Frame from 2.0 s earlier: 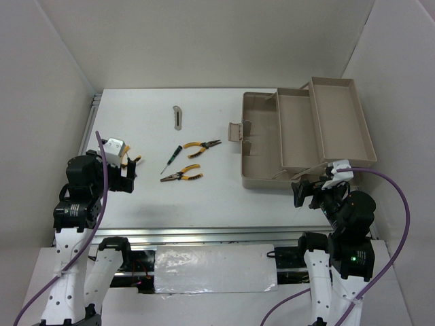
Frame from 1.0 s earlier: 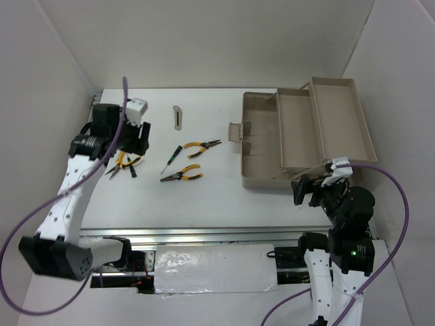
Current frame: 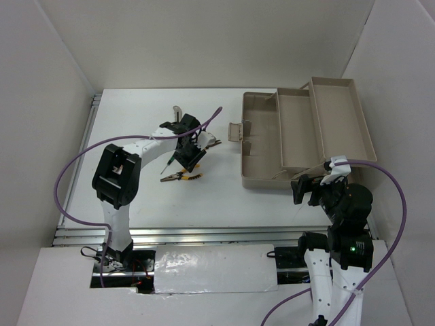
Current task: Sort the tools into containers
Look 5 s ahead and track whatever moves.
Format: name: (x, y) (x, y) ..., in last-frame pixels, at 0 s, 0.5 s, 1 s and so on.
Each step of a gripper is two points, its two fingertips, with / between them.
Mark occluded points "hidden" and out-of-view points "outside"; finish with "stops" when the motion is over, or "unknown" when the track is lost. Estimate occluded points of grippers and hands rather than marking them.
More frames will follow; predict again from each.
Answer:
yellow-handled pliers: (183, 174) (184, 175) (202, 154) (238, 126) (261, 135) (269, 137) stops
yellow-handled pliers: (201, 147) (201, 147) (201, 147) (201, 147) (201, 147) (201, 147) (201, 147) (201, 147) (201, 147) (202, 147) (219, 104)
robot's left gripper: (186, 166)/(191, 172) (187, 165)/(192, 170) (195, 163)/(198, 165) (230, 100)/(233, 100) (251, 125)/(254, 124) (246, 107)/(257, 107) (188, 117)/(197, 123) (194, 139)/(200, 146) (192, 138)/(197, 144) (192, 146)/(193, 148) (194, 111)/(197, 112)

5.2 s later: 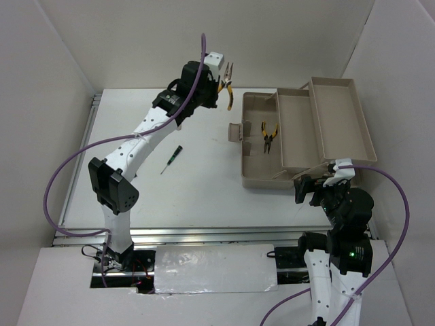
yellow-handled pliers: (226, 87) (250, 119) (258, 149) stops
yellow-handled long-nose pliers: hidden (124, 162) (124, 162) (124, 162) (124, 162) (124, 162) (123, 162) (120, 161) (147, 138) (215, 128) (260, 137)
robot's left gripper: (213, 95)/(216, 96) (246, 126)/(249, 127) (244, 128)/(258, 134) (114, 90)/(127, 95) (110, 147)/(118, 148) (115, 152)/(123, 154) (117, 156)/(124, 157) (120, 159)/(122, 159) (127, 127)/(129, 127) (218, 121)/(221, 121) (260, 128)/(263, 128)

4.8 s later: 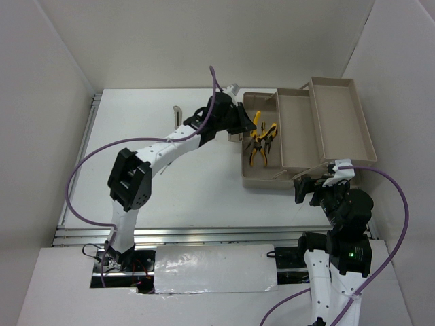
yellow-handled long-nose pliers: (260, 132) (260, 146) (251, 146) (251, 146) (251, 146) (251, 146) (251, 146) (252, 146) (254, 146) (260, 147) (265, 145)
robot's left gripper: (252, 127)/(254, 126) (257, 125)/(269, 122) (185, 95)/(194, 95) (190, 136)/(200, 142) (173, 136)/(186, 143) (170, 145)/(183, 151) (170, 146)/(182, 151) stops
robot's right gripper: (296, 178)/(322, 175) (296, 178)/(322, 175) (296, 178)/(322, 175) (292, 163)/(305, 159) (262, 142)/(271, 136) (244, 153)/(252, 145) (239, 153)/(247, 145) (238, 151)/(244, 145) (242, 146)/(243, 145) (248, 143)/(249, 142) (254, 134)/(256, 133)

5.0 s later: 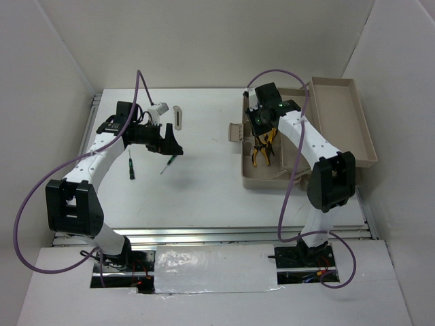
green and black screwdriver: (173, 158) (173, 158) (173, 158) (172, 158) (178, 132) (195, 125) (201, 130) (265, 111) (296, 127) (299, 137) (298, 139)
robot's left gripper: (170, 149)/(182, 152) (155, 148)/(172, 152) (160, 156)/(171, 160) (169, 157)/(174, 159) (178, 135)/(180, 135) (197, 124)/(197, 124) (202, 129)/(202, 130) (153, 107)/(170, 107) (117, 138)/(139, 137) (112, 165)/(129, 162) (124, 169)/(132, 168)
robot's right gripper: (254, 134)/(256, 133) (252, 136)/(262, 133) (252, 121)/(262, 119) (246, 132)/(257, 131) (231, 110)/(242, 111) (198, 115)/(207, 113) (196, 116)/(197, 115) (266, 95)/(269, 94) (295, 118)/(299, 118) (289, 124)/(302, 122) (275, 114)/(288, 111)

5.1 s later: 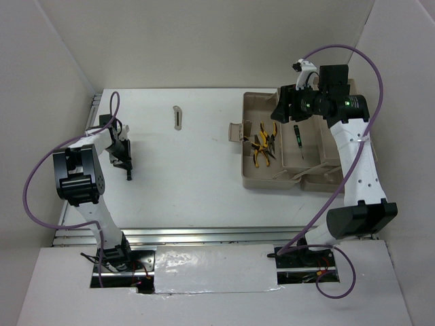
green and black screwdriver: (129, 167) (161, 149) (195, 134) (198, 134) (222, 127) (277, 114) (289, 135) (286, 138) stops
grey utility knife: (177, 117) (177, 117) (177, 117) (177, 117) (177, 117) (177, 117) (177, 117) (177, 117) (180, 117) (181, 120) (179, 126)
robot's left gripper: (127, 168)/(132, 168) (163, 143)/(164, 143) (197, 136)/(197, 136) (201, 135)/(201, 136) (199, 134)/(203, 136) (168, 119)/(186, 118) (154, 123)/(174, 121) (164, 125)/(179, 124) (172, 119)/(187, 119) (176, 118)/(182, 118) (176, 124)/(183, 124)
robot's right gripper: (271, 116)/(284, 113) (241, 125)/(249, 124) (202, 129)/(207, 128) (195, 130)/(198, 128) (206, 121)/(206, 121) (285, 106)/(286, 106) (290, 134)/(300, 133) (282, 129)/(295, 128) (279, 121)/(292, 120) (276, 116)/(288, 115) (259, 120)/(273, 121)

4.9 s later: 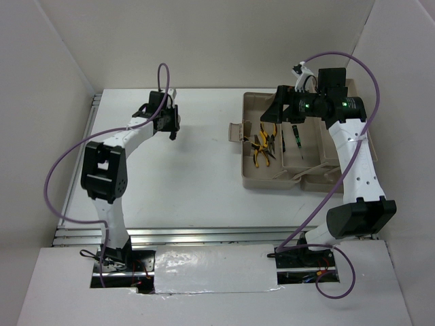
grey utility knife: (175, 126) (203, 128) (208, 134) (212, 136) (215, 137) (246, 118) (313, 86) hidden hidden (339, 126) (339, 126)
robot's left gripper: (173, 127)/(179, 127) (201, 127)/(207, 129) (206, 134)/(213, 136) (210, 135)/(216, 136) (212, 136)/(218, 137) (184, 124)/(203, 128) (170, 124)/(188, 128) (174, 123)/(192, 128) (173, 122)/(191, 126) (170, 123)/(189, 127) (168, 125)/(187, 128)
robot's right gripper: (261, 118)/(276, 118) (230, 124)/(240, 128) (215, 125)/(223, 127) (214, 127)/(220, 130) (216, 128)/(217, 128) (254, 105)/(255, 105) (322, 101)/(325, 98) (339, 112)/(341, 110) (336, 113)/(338, 111) (330, 111)/(351, 97) (323, 98)/(334, 96)

